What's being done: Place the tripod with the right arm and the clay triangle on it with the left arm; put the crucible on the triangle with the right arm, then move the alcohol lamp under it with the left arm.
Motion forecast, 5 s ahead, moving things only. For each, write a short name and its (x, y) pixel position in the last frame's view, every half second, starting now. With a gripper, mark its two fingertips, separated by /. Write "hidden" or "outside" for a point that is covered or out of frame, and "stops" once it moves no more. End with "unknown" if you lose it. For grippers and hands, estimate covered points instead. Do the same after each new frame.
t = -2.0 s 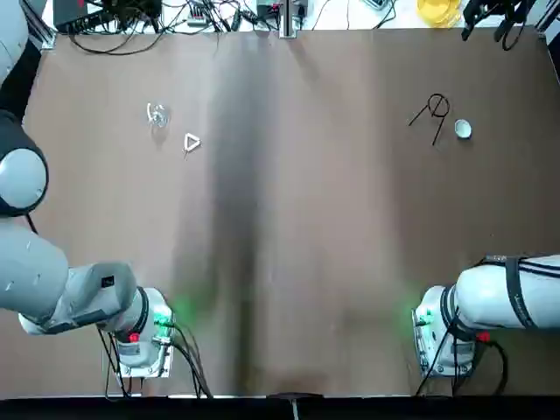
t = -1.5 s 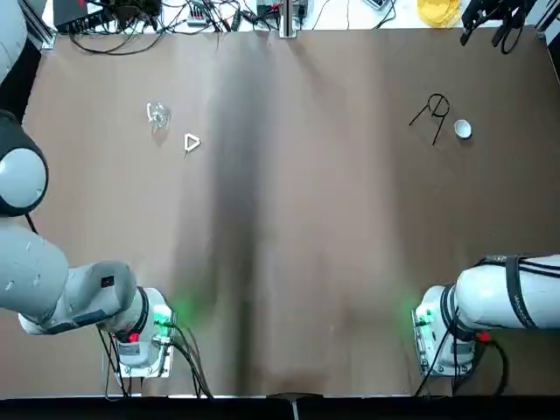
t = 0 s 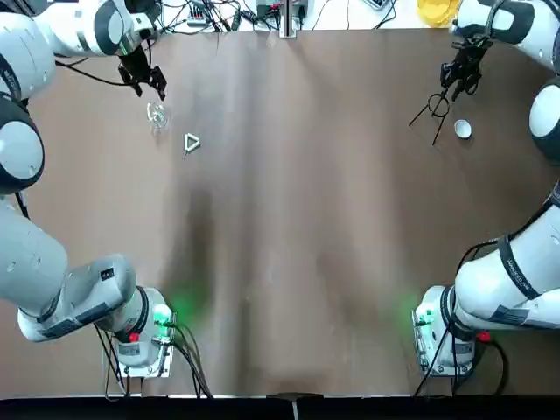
black wire tripod: (432, 115) (432, 115) (432, 115) (429, 112) (419, 105) (403, 96) (360, 104) (316, 113) (303, 119) (297, 125) (295, 127)
white clay triangle: (192, 143) (192, 143) (192, 143) (192, 143) (192, 143) (192, 143) (189, 140) (187, 136) (182, 115) (177, 89) (191, 75)
left gripper: (140, 95)/(163, 99) (145, 109)/(169, 112) (161, 126)/(184, 126) (169, 137)/(190, 135) (171, 142)/(190, 140) (173, 145)/(190, 144) (177, 142)/(188, 141) (180, 139)/(185, 138) (177, 119)/(180, 118) (171, 94)/(174, 93) (185, 83)/(189, 82)
right gripper: (442, 96)/(453, 101) (443, 100)/(454, 103) (438, 103)/(449, 105) (438, 104)/(444, 105) (431, 98)/(434, 99) (416, 88)/(418, 89) (371, 95)/(373, 96) (324, 103)/(326, 104) (309, 110)/(312, 110) (303, 115)/(306, 116) (302, 118)/(304, 119)

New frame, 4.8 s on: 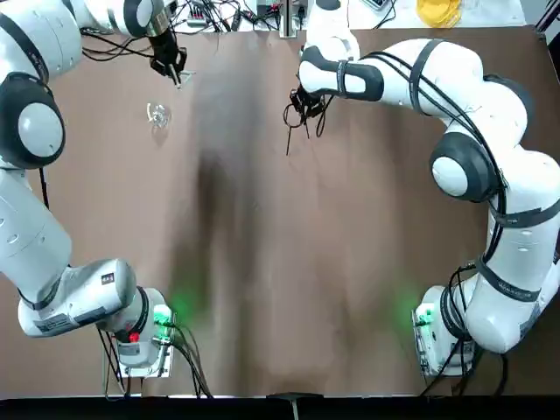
white clay triangle: (183, 78) (204, 71) (230, 81) (247, 98) (267, 105) (287, 115) (295, 122) stops
left gripper: (177, 85)/(180, 84) (198, 79)/(201, 78) (223, 88)/(226, 87) (240, 104)/(243, 103) (260, 110)/(263, 109) (280, 120)/(284, 119) (287, 128)/(291, 127) (280, 114)/(292, 109) (272, 99)/(293, 91) (229, 71)/(255, 63) (171, 52)/(197, 48)
right gripper: (301, 116)/(304, 117) (302, 120)/(305, 121) (297, 121)/(309, 125) (312, 99)/(330, 106) (359, 81)/(378, 86) (414, 76)/(432, 78) (450, 97)/(465, 100) (457, 107)/(470, 109) (464, 116)/(476, 119) (466, 125)/(475, 127) (467, 129)/(472, 131)

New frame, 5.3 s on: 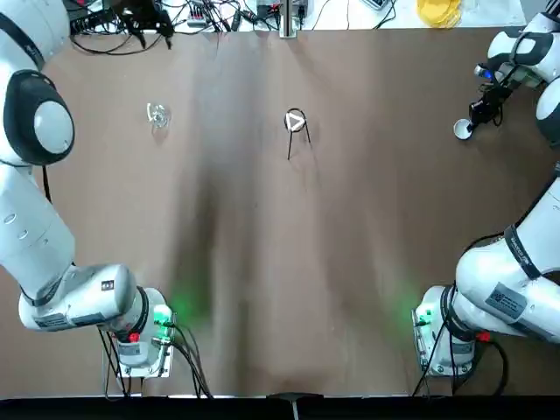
white crucible: (463, 129) (446, 116) (407, 106) (367, 96) (327, 88) (298, 99) (295, 104) (292, 111) (293, 114) stops
glass alcohol lamp: (157, 115) (157, 115) (157, 115) (157, 115) (157, 115) (157, 115) (157, 115) (158, 114) (161, 110) (163, 107) (166, 105)
left gripper: (144, 49)/(170, 49) (112, 48)/(133, 53) (115, 66)/(129, 62) (121, 84)/(127, 72) (128, 102)/(127, 82) (136, 115)/(135, 91) (144, 126)/(143, 103) (151, 127)/(148, 103) (159, 123)/(152, 98) (165, 119)/(157, 95) (171, 116)/(162, 95)
right gripper: (468, 129)/(471, 130) (452, 115)/(454, 116) (414, 105)/(416, 106) (374, 96)/(376, 97) (334, 89)/(337, 90) (304, 102)/(306, 103) (300, 107)/(303, 108) (297, 115)/(300, 116) (298, 117)/(301, 118) (298, 116)/(303, 119) (298, 108)/(310, 118)

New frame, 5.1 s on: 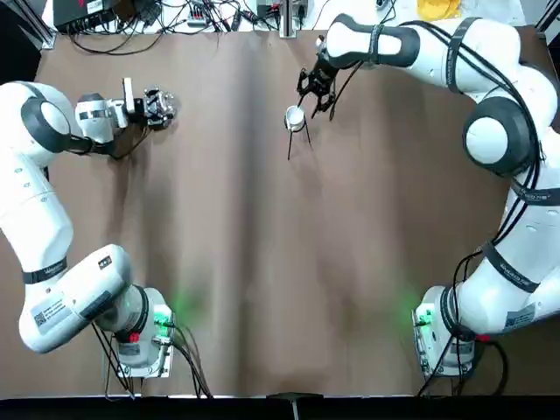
glass alcohol lamp: (166, 105) (203, 103) (233, 107) (251, 112) (262, 114) (270, 118) (274, 128) (274, 134) stops
left gripper: (172, 115)/(164, 94) (208, 115)/(202, 91) (238, 121)/(234, 94) (256, 126)/(253, 99) (267, 129)/(264, 102) (276, 133)/(273, 106) (279, 142)/(276, 115) (279, 148)/(277, 121) stops
right gripper: (298, 106)/(312, 117) (343, 78)/(360, 84) (375, 57)/(396, 61) (397, 40)/(421, 44) (421, 29)/(448, 30) (447, 24)/(478, 20) (457, 24)/(491, 19) (459, 26)/(493, 21) (461, 28)/(495, 25) (464, 30)/(498, 28) (465, 31)/(500, 29)

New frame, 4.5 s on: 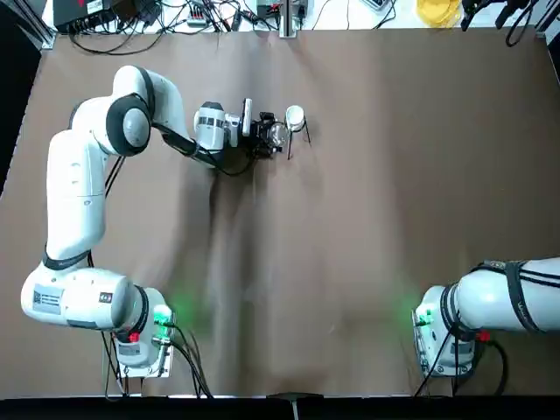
glass alcohol lamp: (277, 135) (277, 134) (277, 132) (277, 130) (279, 130) (282, 131) (291, 136) (298, 139) stops
left gripper: (282, 150)/(280, 121) (279, 149)/(278, 120) (274, 143)/(274, 116) (269, 136)/(269, 112) (271, 137)/(271, 116) (275, 140)/(275, 122) (283, 144)/(283, 128) (289, 144)/(289, 128) (271, 123)/(272, 102) (252, 101)/(253, 75) (230, 75)/(237, 58)

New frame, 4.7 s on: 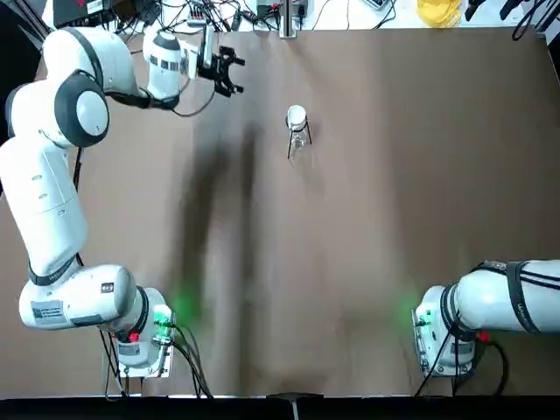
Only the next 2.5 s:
left gripper: (242, 90)/(244, 62) (220, 62)/(230, 54) (197, 35)/(216, 47) (163, 40)/(186, 53) (124, 47)/(153, 52) (106, 42)/(139, 44)
right gripper: (467, 20)/(503, 19) (441, 33)/(474, 33) (415, 46)/(446, 47) (430, 40)/(461, 42) (459, 26)/(493, 27) (469, 20)/(503, 21)

